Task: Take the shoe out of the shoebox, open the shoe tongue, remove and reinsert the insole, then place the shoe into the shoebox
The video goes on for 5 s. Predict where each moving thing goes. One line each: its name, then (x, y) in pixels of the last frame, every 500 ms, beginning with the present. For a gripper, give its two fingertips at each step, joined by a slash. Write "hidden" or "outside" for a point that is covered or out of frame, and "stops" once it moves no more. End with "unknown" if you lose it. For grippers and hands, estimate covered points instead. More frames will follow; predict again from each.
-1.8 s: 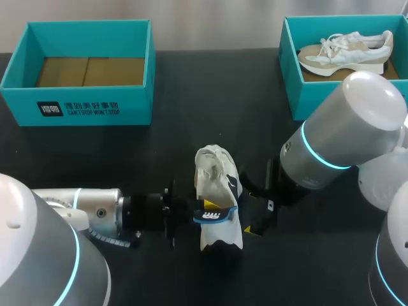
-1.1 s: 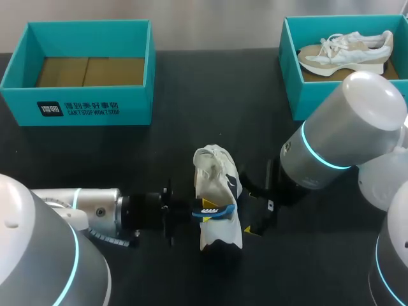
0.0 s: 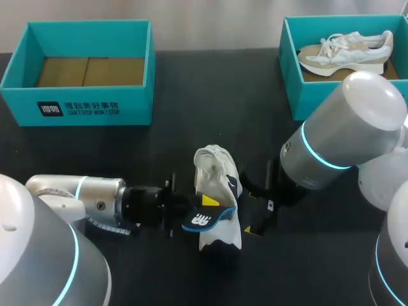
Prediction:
black insole with blue edge: (213, 210) (211, 216) (207, 220) (207, 220) (211, 213) (213, 211) (214, 209) (215, 206) stops
robot's left gripper: (218, 210)/(218, 212) (218, 211)/(218, 214) (215, 215)/(215, 217) (214, 216)/(214, 218) (217, 212)/(217, 215) (218, 210)/(218, 212) (219, 209)/(219, 211) (218, 209)/(218, 211) (219, 207)/(219, 210) (219, 203)/(218, 211) (221, 201)/(220, 211)

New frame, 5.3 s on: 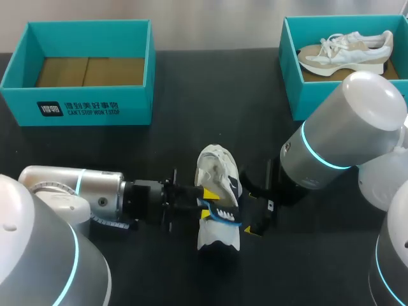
black insole with blue edge: (219, 205) (219, 207) (219, 208) (219, 210) (221, 208) (219, 202) (217, 197) (218, 197) (219, 198) stops
robot's left gripper: (218, 203)/(217, 212) (218, 204)/(216, 214) (221, 206)/(218, 216) (223, 213)/(220, 220) (224, 216)/(223, 218) (221, 212)/(221, 215) (219, 207)/(220, 210) (221, 207)/(221, 209) (221, 198)/(221, 209) (225, 199)/(224, 211) (229, 203)/(228, 213)

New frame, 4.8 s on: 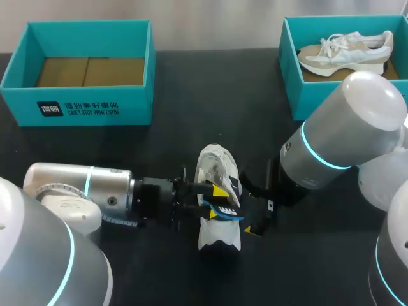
black insole with blue edge: (220, 200) (220, 200) (220, 200) (219, 197) (219, 194) (218, 192) (217, 192) (217, 193) (217, 193) (216, 192) (215, 191)
robot's left gripper: (227, 200)/(225, 212) (227, 212)/(226, 215) (228, 212)/(227, 215) (226, 208)/(226, 211) (228, 205)/(228, 209) (228, 202)/(228, 211) (229, 207)/(228, 211) (229, 211)/(229, 214) (230, 208)/(230, 210) (229, 202)/(228, 216) (227, 209)/(226, 213)

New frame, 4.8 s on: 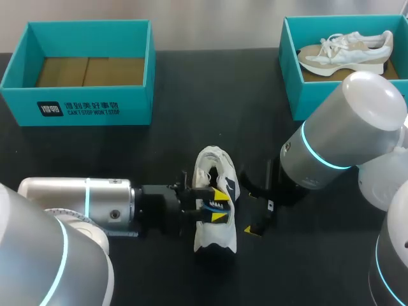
robot's left gripper: (227, 203)/(226, 214) (226, 212)/(226, 215) (231, 207)/(231, 209) (229, 203)/(226, 219) (226, 210)/(224, 218) (226, 213)/(226, 215) (230, 207)/(226, 217) (227, 208)/(222, 219) (216, 200)/(209, 209) (205, 189)/(198, 196) (206, 174)/(198, 179)
robot's right gripper: (249, 234)/(253, 202) (249, 234)/(253, 202) (249, 234)/(253, 202) (249, 234)/(253, 202) (249, 234)/(253, 202) (249, 234)/(253, 202) (249, 234)/(253, 202) (249, 234)/(253, 202) (258, 226)/(263, 194) (296, 225)/(295, 193) (308, 223)/(306, 190)

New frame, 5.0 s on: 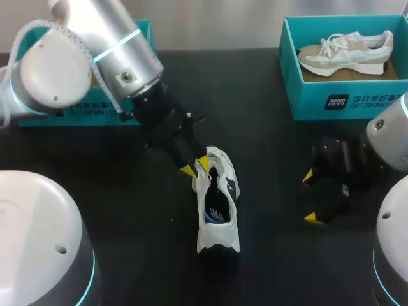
robot's left gripper: (206, 174)/(198, 179) (194, 175)/(193, 175) (193, 173)/(193, 173) (207, 184)/(206, 184) (213, 202)/(212, 202) (207, 216)/(207, 216) (207, 227)/(206, 226) (209, 220)/(209, 220) (205, 228)/(204, 228) (216, 223)/(215, 223) (214, 237)/(214, 237)
robot's right gripper: (308, 223)/(306, 190) (335, 221)/(333, 189) (338, 222)/(336, 190) stops

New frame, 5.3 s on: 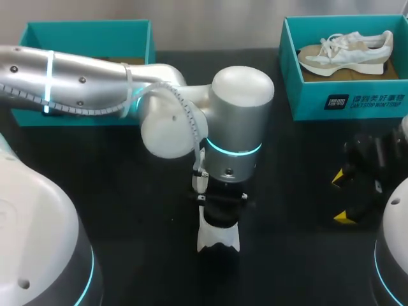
robot's left gripper: (216, 233)/(216, 232) (215, 230)/(214, 230) (209, 227)/(209, 227) (220, 220)/(219, 220) (216, 216)/(215, 216) (222, 207)/(221, 208) (217, 206)/(216, 206) (216, 206)/(216, 207) (228, 203)/(205, 208) (237, 196)/(201, 204) (237, 190)/(201, 197)

